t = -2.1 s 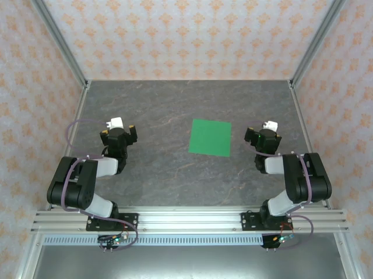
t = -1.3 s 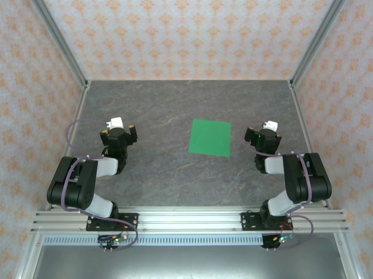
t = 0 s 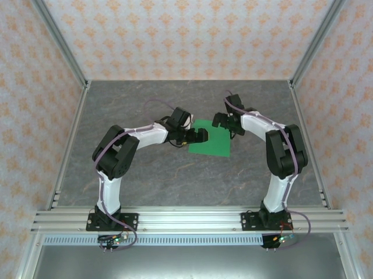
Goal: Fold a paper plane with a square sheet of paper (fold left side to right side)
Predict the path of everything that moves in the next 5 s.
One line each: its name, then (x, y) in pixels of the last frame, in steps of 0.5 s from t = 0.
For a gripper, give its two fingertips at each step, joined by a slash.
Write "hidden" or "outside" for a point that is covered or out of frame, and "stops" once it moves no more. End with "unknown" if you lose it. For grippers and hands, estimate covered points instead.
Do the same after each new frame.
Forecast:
green paper sheet: (210, 138) (212, 138) (211, 139) (211, 139) (207, 139) (207, 131) (207, 113) (198, 106) (194, 113) (194, 131) (192, 145)
robot's left gripper: (190, 141)/(206, 139) (192, 143)/(208, 141) (194, 144)/(210, 142) (194, 144)/(210, 142) (189, 144)/(205, 141) (163, 131)/(176, 123) (164, 112)/(172, 107) (182, 102)/(186, 103) (183, 103)/(184, 103) (181, 116)/(181, 116) (176, 144)/(176, 144)
robot's right gripper: (218, 124)/(236, 129) (216, 126)/(234, 131) (216, 129)/(232, 133) (212, 131)/(227, 134) (212, 135)/(220, 137) (206, 128)/(211, 131) (206, 107)/(208, 108) (195, 102)/(196, 102) (196, 104)/(198, 103) (203, 109)/(218, 107) (204, 124)/(210, 125)

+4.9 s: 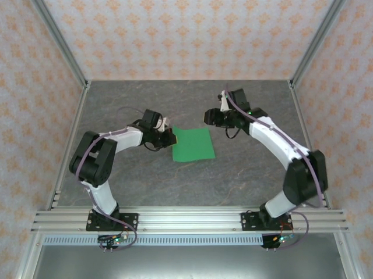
robot's left gripper: (177, 142)/(177, 142) (172, 144)/(172, 144) (177, 140)/(182, 138) (189, 138)/(196, 135) (191, 139)/(195, 137) (192, 139)/(194, 137) (183, 142)/(190, 139) (186, 144)/(194, 141) (186, 147)/(195, 144) stops
robot's right gripper: (206, 119)/(215, 120) (203, 138)/(206, 139) (203, 141)/(206, 142) (201, 139)/(205, 141) (200, 127)/(205, 130) (195, 131)/(197, 132) (203, 136)/(203, 137) (205, 137)/(205, 138) (204, 137)/(205, 138) (208, 131)/(216, 134) (211, 129)/(219, 132)

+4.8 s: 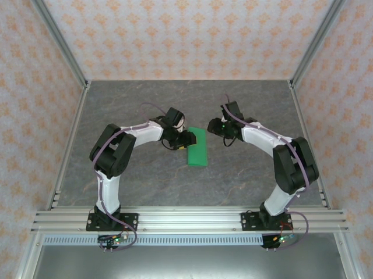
robot's left gripper: (186, 147)/(195, 144) (186, 147)/(195, 144) (186, 147)/(195, 144) (186, 147)/(196, 145) (186, 147)/(196, 145) (186, 147)/(196, 145) (186, 147)/(196, 145) (186, 147)/(196, 145) (181, 143)/(192, 141) (195, 142)/(202, 140) (191, 149)/(197, 148)
robot's right gripper: (210, 128)/(219, 131) (211, 130)/(220, 133) (212, 130)/(220, 133) (212, 131)/(220, 133) (211, 131)/(219, 134) (208, 137)/(210, 137) (205, 143)/(206, 143) stops

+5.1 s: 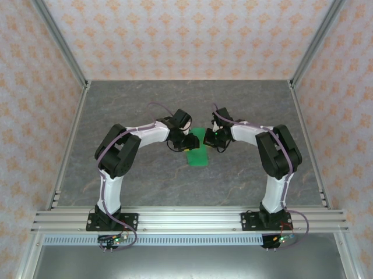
robot's left gripper: (190, 150)/(197, 148) (178, 150)/(185, 148) (193, 145)/(198, 143) (192, 149)/(197, 147) (192, 148)/(197, 147) (192, 149)/(197, 148) (190, 155)/(195, 154) (191, 164)/(195, 164) (191, 170)/(196, 170) (195, 163)/(200, 163) (194, 168)/(199, 168)
robot's right gripper: (205, 144)/(206, 145) (205, 144)/(206, 144) (205, 144)/(206, 144) (205, 143)/(206, 144) (200, 135)/(201, 135) (200, 138)/(201, 138) stops

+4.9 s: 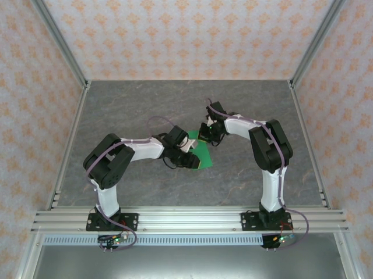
robot's left gripper: (194, 167)/(199, 168) (190, 172)/(195, 173) (194, 152)/(198, 152) (195, 158)/(199, 158) (195, 158)/(199, 158) (195, 158)/(199, 158) (195, 157)/(199, 157) (194, 146)/(198, 145) (192, 149)/(196, 148) (185, 143)/(190, 142) (176, 131)/(180, 129)
robot's right gripper: (200, 140)/(201, 140) (200, 140)/(201, 140) (200, 139)/(201, 140) (200, 139)/(201, 140) (203, 129)/(206, 131) (211, 154)/(212, 155) (208, 158)/(208, 159) stops

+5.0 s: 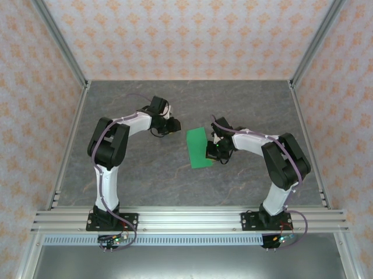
robot's left gripper: (176, 131)/(180, 129) (195, 140)/(199, 139) (189, 137)/(193, 136) (183, 130)/(188, 129) (169, 125)/(177, 123) (163, 143)/(173, 140) (163, 142)/(172, 139) (169, 139)/(177, 137) (184, 144)/(189, 143) (191, 146)/(195, 145) (189, 150)/(193, 148)
robot's right gripper: (209, 158)/(210, 159) (209, 158)/(210, 158) (209, 158)/(210, 158) (209, 158)/(210, 158) (208, 151)/(215, 153) (204, 156)/(219, 158) (199, 159)/(214, 159) (191, 160)/(207, 161) (198, 143)/(212, 147) (201, 136)/(212, 141) (199, 134)/(211, 139)

